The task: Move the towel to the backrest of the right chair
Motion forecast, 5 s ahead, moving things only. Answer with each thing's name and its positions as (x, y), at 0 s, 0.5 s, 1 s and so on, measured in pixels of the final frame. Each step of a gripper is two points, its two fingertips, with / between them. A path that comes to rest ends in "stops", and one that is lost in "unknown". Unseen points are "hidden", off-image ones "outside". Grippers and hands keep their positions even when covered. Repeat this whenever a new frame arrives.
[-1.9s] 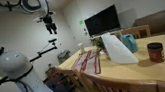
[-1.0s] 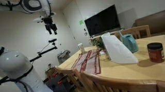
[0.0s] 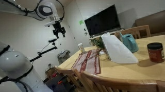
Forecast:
gripper: (64, 37)/(59, 38) (66, 39)/(60, 40) (73, 45)/(67, 47) (77, 46)/(72, 48) (78, 45)/(73, 47) (80, 46)/(76, 49) (82, 50)/(77, 53) (82, 51)/(78, 54) (81, 53)/(77, 55) (81, 53)/(76, 55) (81, 55)/(76, 57)

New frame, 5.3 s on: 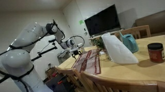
red and white patterned towel: (87, 61) (87, 61) (87, 61) (87, 61) (87, 61) (87, 61) (86, 61) (84, 59) (83, 58) (82, 57) (81, 55)
gripper: (81, 57)/(76, 59) (81, 57)/(76, 59) (81, 58)/(77, 60) (82, 58)/(77, 60) (81, 58)/(79, 59) (80, 57)/(80, 57) (78, 50)/(78, 50) (76, 46)/(75, 46) (74, 44)/(74, 45) (74, 45)/(74, 45) (72, 39)/(72, 39)

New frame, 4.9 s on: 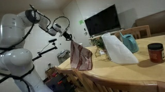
red and white patterned towel: (81, 56) (81, 51) (81, 48) (82, 49) (81, 50) (84, 50) (85, 49) (84, 49) (82, 49) (81, 48) (84, 51)
gripper: (73, 41)/(73, 41) (72, 34)/(71, 34) (73, 31)/(73, 31) (72, 31)/(72, 31) (72, 32)/(72, 32) (76, 31)/(76, 31) (75, 27)/(75, 27) (69, 23)/(69, 23) (66, 22)/(66, 22) (67, 22)/(67, 22) (70, 20)/(70, 20)

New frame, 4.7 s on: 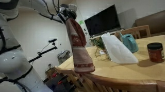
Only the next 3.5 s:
red and white patterned towel: (80, 48) (86, 53) (89, 55) (90, 56) (90, 57) (91, 59) (94, 75) (97, 82)
gripper: (68, 20)/(68, 21) (71, 21)/(71, 21) (72, 25)/(72, 25) (72, 22)/(72, 22) (72, 19)/(72, 19) (73, 21)/(74, 21) (75, 34)/(78, 35) (75, 35)/(80, 38)

